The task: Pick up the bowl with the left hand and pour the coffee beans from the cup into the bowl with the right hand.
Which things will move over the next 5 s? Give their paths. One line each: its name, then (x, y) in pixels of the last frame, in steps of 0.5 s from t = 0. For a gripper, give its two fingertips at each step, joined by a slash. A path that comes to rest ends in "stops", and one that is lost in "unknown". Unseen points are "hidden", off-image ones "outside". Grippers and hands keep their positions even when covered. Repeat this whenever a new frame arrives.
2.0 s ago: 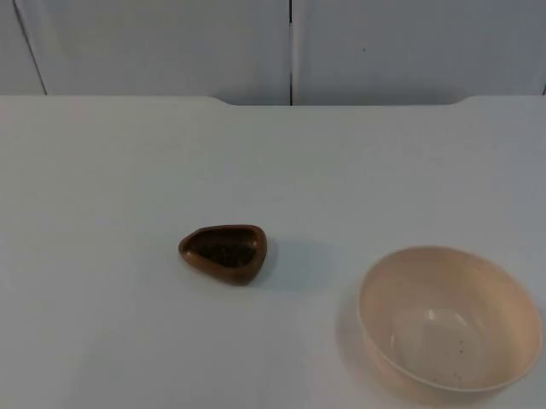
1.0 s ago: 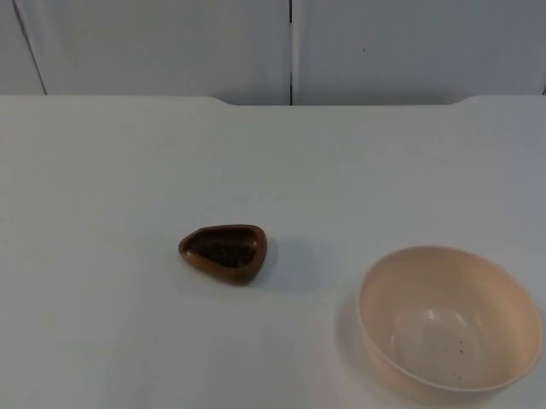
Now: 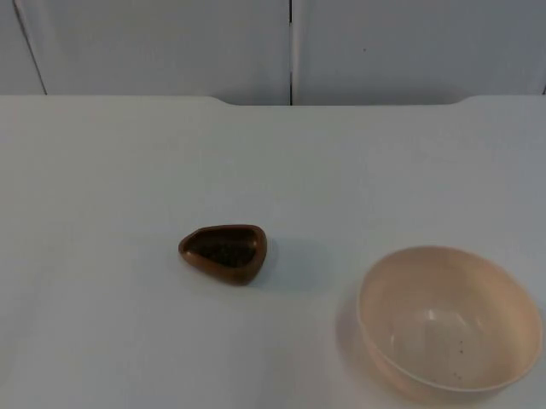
pale pink bowl: (450, 322) (450, 322) (450, 322) (450, 322) (450, 322) (450, 322) (450, 322) (450, 322) (450, 322) (440, 313) (429, 303)
robot's left gripper: outside outside (24, 58)/(98, 15) (151, 169)/(239, 160) (241, 236)/(335, 237) (258, 283)/(348, 276) (299, 308)/(390, 306) (305, 317)/(393, 317) (306, 326)/(388, 326) (325, 319)/(374, 318) (352, 306)/(354, 306)

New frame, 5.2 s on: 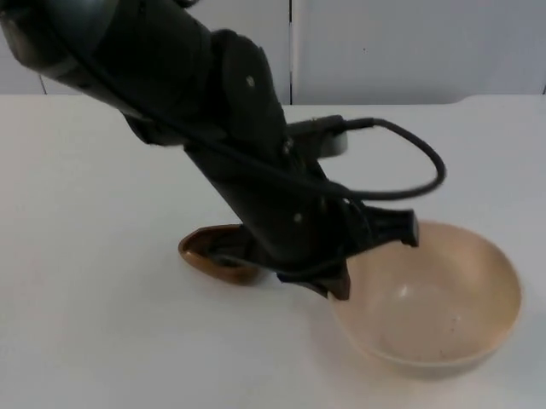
pale pink bowl: (425, 299) (314, 228) (238, 217) (158, 279) (128, 325) (120, 335) (122, 333) (123, 331) (124, 330) (125, 329) (128, 328)
robot's left gripper: (347, 294)/(348, 294) (245, 219)/(247, 219) (158, 194)/(160, 194) (69, 279)/(71, 279) (26, 343)/(28, 343) (29, 348)/(31, 348) (29, 348)/(31, 347) (30, 346)/(32, 346) (31, 346)/(32, 345) (31, 344)/(33, 344) (35, 346)/(37, 346)
robot's right gripper: outside outside outside outside outside outside outside outside (409, 184)/(501, 195) (273, 187)/(370, 196) (235, 197)/(320, 213)

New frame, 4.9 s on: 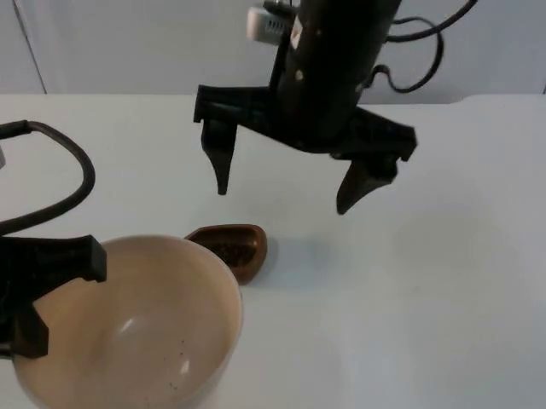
pale pink bowl: (128, 329) (130, 326) (131, 324) (132, 322) (133, 322) (135, 319) (138, 318) (142, 321) (146, 323) (145, 326) (145, 329)
brown wooden cup: (224, 253) (224, 253) (224, 253) (224, 253) (227, 254) (233, 256) (244, 244) (276, 183) (295, 128) (261, 101) (227, 74)
dark coffee beans: (224, 254) (224, 254) (224, 254) (224, 254) (227, 255) (234, 257) (245, 245) (277, 186) (295, 134) (258, 109) (220, 85)
robot's left gripper: (35, 346)/(37, 346) (39, 341)/(41, 340) (39, 341)/(41, 340) (40, 340)/(41, 340) (41, 340)/(42, 340) (42, 340)/(44, 340) (47, 332)/(49, 332) (51, 325)/(53, 324) (59, 339)/(61, 338) stops
robot's right gripper: (235, 187)/(325, 202) (232, 225)/(308, 239) (238, 249)/(305, 257) (246, 261)/(308, 267) (250, 265)/(305, 270) (263, 265)/(278, 267) (265, 266)/(277, 267) (302, 220)/(313, 220) (336, 110)/(347, 109) (322, 57)/(333, 54) (253, 46)/(265, 42)

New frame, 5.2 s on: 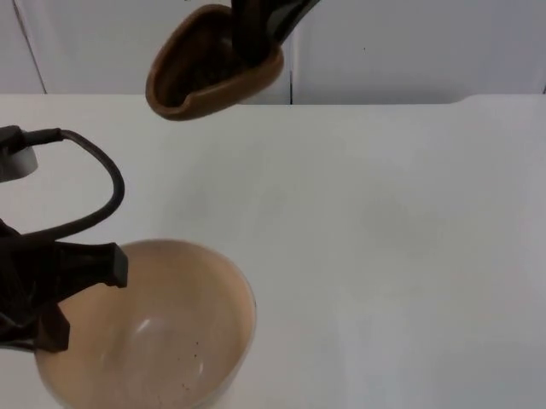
brown wooden cup: (213, 63) (201, 73) (183, 84) (187, 78) (181, 70) (182, 59) (186, 49) (176, 38) (169, 29) (174, 39) (150, 20)
dark coffee beans: (206, 75) (195, 87) (175, 102) (177, 99) (171, 92) (171, 85) (174, 80) (164, 73) (157, 103) (167, 222) (154, 379)
robot's right gripper: (241, 50)/(253, 45) (226, 51)/(238, 44) (201, 46)/(211, 35) (203, 40)/(212, 29) (209, 25)/(219, 13) (186, 13)/outside outside outside outside outside outside

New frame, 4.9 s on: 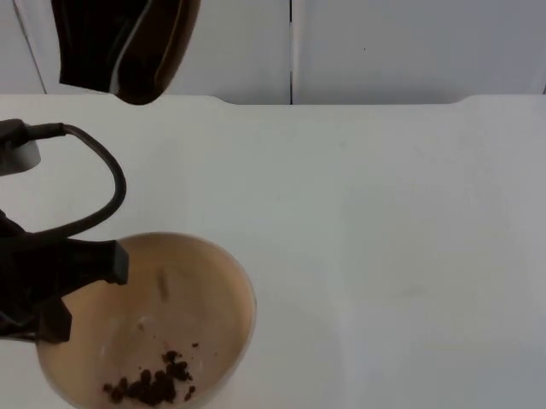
pale pink bowl: (146, 324) (146, 324) (146, 324) (146, 324) (146, 324) (146, 324) (147, 323) (167, 279) (188, 275) (183, 287) (162, 281)
brown wooden cup: (152, 24) (145, 7) (143, 6) (165, 34) (162, 59) (186, 75) (220, 81) (316, 78) (382, 121) (404, 185) (398, 232)
dark coffee beans: (154, 379) (154, 380) (160, 383) (160, 383) (160, 381) (160, 381) (161, 380) (180, 333) (195, 325) (185, 333) (167, 322)
robot's left gripper: (59, 333)/(60, 333) (59, 333)/(60, 332) (59, 333)/(60, 332) (59, 333)/(60, 332) (59, 332)/(61, 332) (59, 332)/(61, 332) (59, 332)/(61, 332) (75, 297)/(77, 297) (112, 270)/(113, 270) (107, 274)/(109, 274) (97, 283)/(98, 283)
robot's right gripper: outside outside outside outside outside (152, 2)/outside (230, 35)/(239, 22) (326, 33)/(337, 27) (408, 100)/(418, 96) (434, 189)/(444, 186) (430, 232)/(440, 231)

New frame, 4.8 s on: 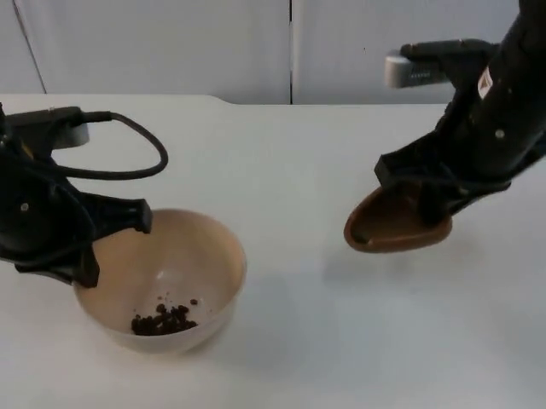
brown wooden cup: (398, 217) (398, 255) (395, 279) (395, 288) stops
dark coffee beans: (164, 323) (171, 320) (171, 316) stops
robot's left gripper: (93, 280)/(94, 279) (99, 279)/(100, 279) (99, 278)/(100, 278) (88, 275)/(114, 272) (60, 281)/(145, 269) (44, 186)/(133, 169) outside outside outside stops
robot's right gripper: (429, 214)/(439, 212) (431, 261)/(442, 261) (428, 290)/(439, 290) (415, 293)/(450, 292) (400, 244)/(460, 244) (427, 112)/(492, 109) outside outside outside stops

